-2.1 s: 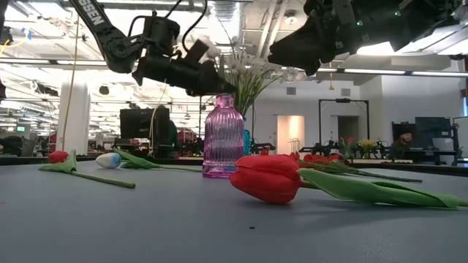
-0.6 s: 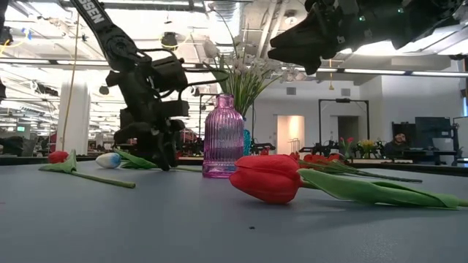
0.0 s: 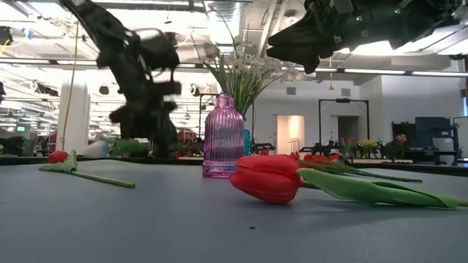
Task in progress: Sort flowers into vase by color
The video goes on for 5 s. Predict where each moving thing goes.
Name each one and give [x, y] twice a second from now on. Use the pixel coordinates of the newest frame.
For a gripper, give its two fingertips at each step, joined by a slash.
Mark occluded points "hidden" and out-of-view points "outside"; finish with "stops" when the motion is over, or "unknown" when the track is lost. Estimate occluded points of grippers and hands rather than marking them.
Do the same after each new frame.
white tulip: [132, 148] [157, 89] [167, 74] [162, 67] [164, 72] [164, 57] [193, 24] [237, 3] stops
robot's left gripper: [166, 145]/[166, 145] [193, 80]/[193, 80] [206, 70]/[206, 70] [213, 65]/[213, 65] [213, 69]/[213, 69] [214, 71]/[214, 66] [215, 57]/[214, 53] [231, 12]/[228, 8] outside outside outside
robot's right gripper: [269, 43]/[267, 54] [270, 32]/[265, 34] [269, 31]/[265, 18] [243, 69]/[239, 53] [235, 82]/[231, 70] [232, 80]/[232, 78] [244, 30]/[244, 30] outside [228, 12]/[227, 12] [228, 15]/[227, 16] [228, 8]/[227, 10]

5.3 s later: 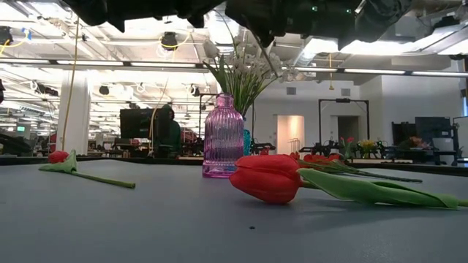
white tulip: [240, 6] [235, 9] [228, 6] [241, 9] [254, 12] [268, 16] [282, 22] [286, 25] [279, 28] [275, 34] [268, 45]
robot's left gripper: outside [237, 9]/[237, 9] [232, 18]/[232, 18] [231, 21]/[231, 21] [229, 19]/[227, 15] [227, 17]/[225, 13] [205, 56]/[205, 52] [201, 58]/[202, 55] [201, 61]/[201, 58] stops
robot's right gripper: [228, 5]/[227, 13] [226, 22]/[225, 35] [225, 23]/[224, 34] [225, 26]/[224, 30] [231, 39]/[232, 40] [288, 30]/[288, 31] [266, 50]/[267, 50] [264, 56]/[264, 56] [260, 58]/[260, 59] [253, 63]/[254, 64] [247, 75]/[247, 76]

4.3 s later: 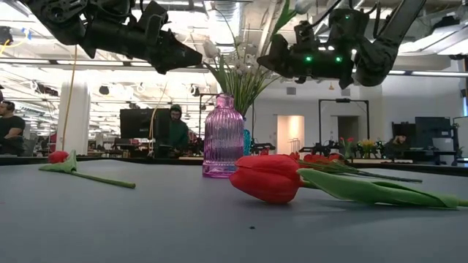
white tulip: [278, 29] [271, 40] [264, 51] [260, 56] [257, 58] [243, 71] [244, 72] [251, 68] stops
robot's left gripper: [201, 61]/[201, 57] [200, 63]/[201, 59] [200, 63]/[201, 59] [200, 62]/[201, 59] [200, 63]/[201, 59] [201, 62]/[201, 58] [201, 62]/[201, 58] [200, 62]/[201, 58] [200, 64]/[201, 59] [195, 79]/[196, 75] [189, 92]/[188, 88]
robot's right gripper: [259, 60]/[259, 61] [249, 71]/[249, 71] [249, 83]/[249, 84] [249, 86]/[249, 86] [247, 85]/[247, 85] [234, 103]/[234, 103] [237, 109]/[239, 109] [244, 101]/[249, 103] [265, 101]/[270, 103] [312, 115]/[316, 118] [357, 139]/[361, 137]

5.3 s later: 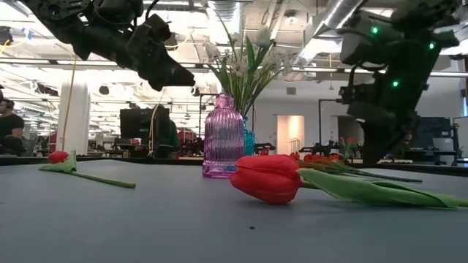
bunch of small red flowers: [333, 166] [331, 165] [324, 164] [323, 166] [323, 166] [323, 166] [327, 136] [334, 87] [341, 38] hidden [257, 1]
robot's left gripper: [194, 82]/[193, 78] [181, 89]/[180, 82] [180, 89]/[180, 82] [180, 91]/[179, 85] [180, 90]/[179, 84] [180, 91]/[179, 85] [180, 91]/[179, 85] [180, 91]/[179, 85] [180, 90]/[179, 84] [182, 70]/[180, 62] [184, 18]/[179, 6]
robot's right gripper: [364, 163]/[371, 162] [366, 179]/[376, 179] [352, 166]/[353, 166] [363, 119]/[363, 119] [346, 131]/[354, 133] [334, 167]/[350, 167] [342, 177]/[350, 176] [361, 127]/[362, 127] [363, 42]/[365, 42] outside outside

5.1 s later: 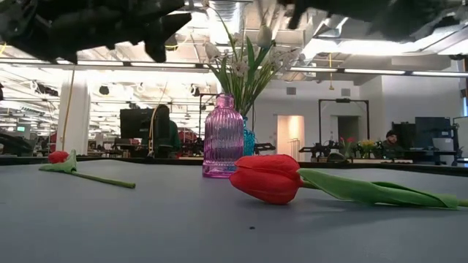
bunch of small red flowers: [257, 1] [219, 6] [219, 6] [218, 6] [212, 7] [203, 10] [199, 10] [204, 11] [212, 18] [216, 32] [220, 45]
robot's left gripper: [191, 15]/[186, 4] [226, 31]/[221, 14] [226, 16]/outside [225, 16]/[222, 8] [224, 19]/[224, 19] [209, 22]/[209, 21] [208, 32]/[208, 32] [219, 38]/[219, 38] [219, 48]/[219, 48] [219, 58]/[219, 57] [222, 77]/[221, 71]
robot's right gripper: outside outside outside outside outside [234, 17]/[237, 31] [244, 33]/[245, 47] [244, 35]/[245, 48] [244, 35]/[245, 48] [245, 38]/[246, 51] [248, 46]/[250, 60]

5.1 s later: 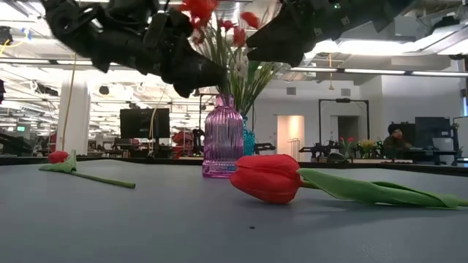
red tulip: [333, 186] [333, 186] [333, 186] [333, 186] [333, 186] [333, 186] [341, 127] [351, 53] [318, 17] [258, 6] [234, 2]
robot's left gripper: [225, 80]/[224, 73] [217, 93]/[212, 87] [179, 83]/[170, 78] [149, 46]/[139, 39] [146, 42]/[134, 36] [146, 44]/[134, 38] [146, 44]/[133, 38] [146, 46]/[134, 40] [147, 47]/[135, 41] [154, 50]/[146, 45] [158, 74]/[150, 71]
robot's right gripper: [248, 46]/[249, 59] [257, 59]/[259, 72] [285, 70]/[281, 84] [320, 43]/[307, 69] [424, 79]/[379, 110] outside outside [435, 127]/[435, 127] outside outside outside

